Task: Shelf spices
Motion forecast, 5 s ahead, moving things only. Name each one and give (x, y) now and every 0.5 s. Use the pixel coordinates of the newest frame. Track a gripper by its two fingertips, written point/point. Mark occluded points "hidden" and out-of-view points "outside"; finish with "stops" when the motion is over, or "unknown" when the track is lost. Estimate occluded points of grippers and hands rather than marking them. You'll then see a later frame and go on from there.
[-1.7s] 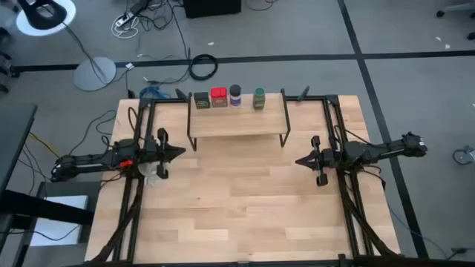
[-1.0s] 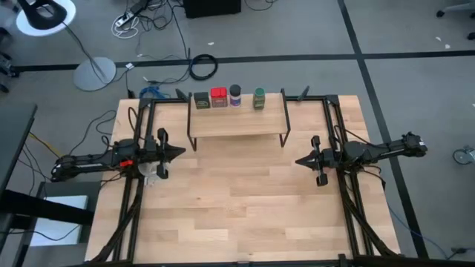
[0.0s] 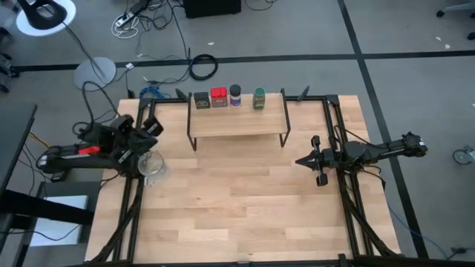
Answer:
robot's left gripper: (159, 141)/(159, 142) (197, 104)/(197, 106) (208, 91)/(214, 103) (201, 69)/(208, 83) (192, 55)/(201, 68) (191, 63)/(198, 76) (199, 74)/(202, 87) (196, 79)/(199, 90) (192, 77)/(196, 89) (201, 88)/(203, 100) (200, 87)/(202, 103)
robot's right gripper: (295, 162)/(295, 162) (295, 162)/(295, 162) (295, 162)/(295, 162) (295, 162)/(295, 162) (311, 136)/(311, 135) (320, 102)/(320, 102) (311, 94)/(311, 94) (300, 101)/(300, 101) stops

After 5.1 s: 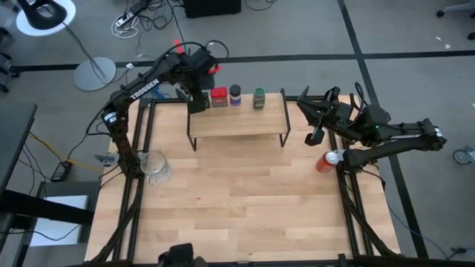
robot's left gripper: (200, 89)/(202, 105) (200, 89)/(202, 102) (202, 90)/(204, 102) (200, 96)/(202, 107) (203, 102)/(204, 107) (205, 107)/(206, 113) (212, 117)/(212, 123) (218, 147)/(218, 154) (210, 166)/(210, 172) (210, 175)/(210, 181) (210, 175)/(211, 182)

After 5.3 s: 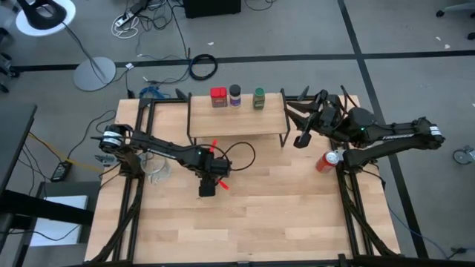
spice jar with green cap: (259, 99) (259, 99) (259, 99) (259, 99) (259, 99) (259, 98) (259, 102) (260, 123) (261, 145) (261, 161) (259, 167)
robot's left gripper: (211, 172)/(211, 181) (218, 159)/(219, 173) (210, 125)/(216, 139) (206, 114)/(214, 129) (205, 114)/(212, 128) stops
robot's right gripper: (285, 109)/(288, 103) (278, 112)/(284, 100) (261, 106)/(269, 94) (255, 102)/(264, 91) (255, 98)/(265, 88) (251, 98)/(261, 89) (252, 95)/(259, 89) (258, 103)/(265, 95) (263, 136)/(269, 127) (254, 160)/(261, 153) (252, 165)/(260, 158)

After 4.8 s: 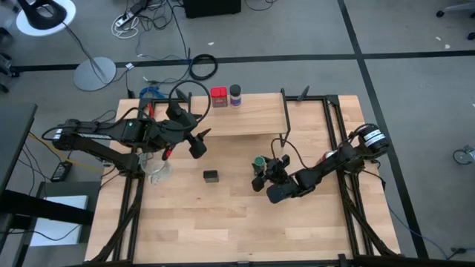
red spice tin: (219, 97) (219, 97) (219, 97) (219, 97) (219, 97) (219, 97) (219, 97) (221, 99) (221, 108) (224, 143) (219, 155)
robot's left gripper: (202, 116)/(211, 129) (202, 116)/(211, 129) (206, 115)/(214, 128) (214, 96)/(223, 113) (211, 80)/(217, 99) (215, 85)/(218, 102) (218, 86)/(220, 101) (221, 93)/(222, 104) (219, 96)/(221, 103) (221, 102)/(222, 105) (220, 106)/(221, 117)
robot's right gripper: (253, 164)/(260, 158) (247, 166)/(258, 156) (244, 151)/(255, 138) (257, 122)/(269, 108) (268, 109)/(282, 94) stops

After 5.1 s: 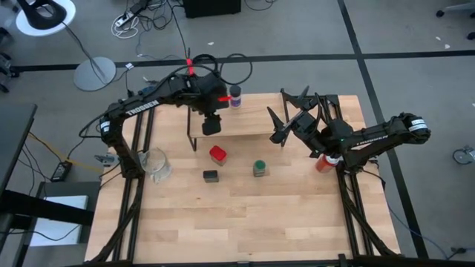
purple spice jar with black cap: (235, 96) (235, 96) (235, 96) (235, 96) (235, 96) (235, 96) (236, 98) (237, 101) (238, 105) (239, 115) (243, 128)
robot's left gripper: (219, 108)/(220, 119) (230, 89)/(233, 101) (231, 85)/(235, 98) (234, 82)/(240, 97) (236, 87)/(241, 101) (237, 87)/(242, 99) (238, 90)/(241, 98) (239, 93)/(242, 101) (239, 93)/(242, 101) (240, 105)/(242, 114) (245, 117)/(246, 127)

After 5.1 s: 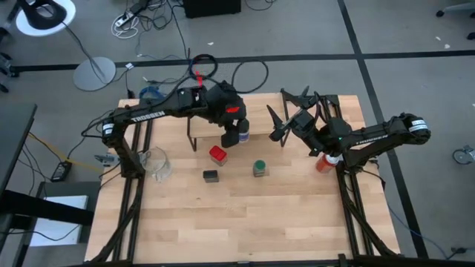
purple spice jar with black cap: (243, 131) (243, 148) (242, 166) (241, 178) hidden hidden hidden hidden (241, 165) stops
robot's left gripper: (245, 120)/(246, 130) (247, 140)/(246, 151) (247, 159)/(245, 171) (245, 171)/(243, 183) (250, 171)/(249, 182) (245, 158)/(247, 168) (242, 158)/(245, 167) (244, 155)/(247, 167) (236, 120)/(243, 137) (188, 112)/(195, 126) (209, 154)/(212, 166)

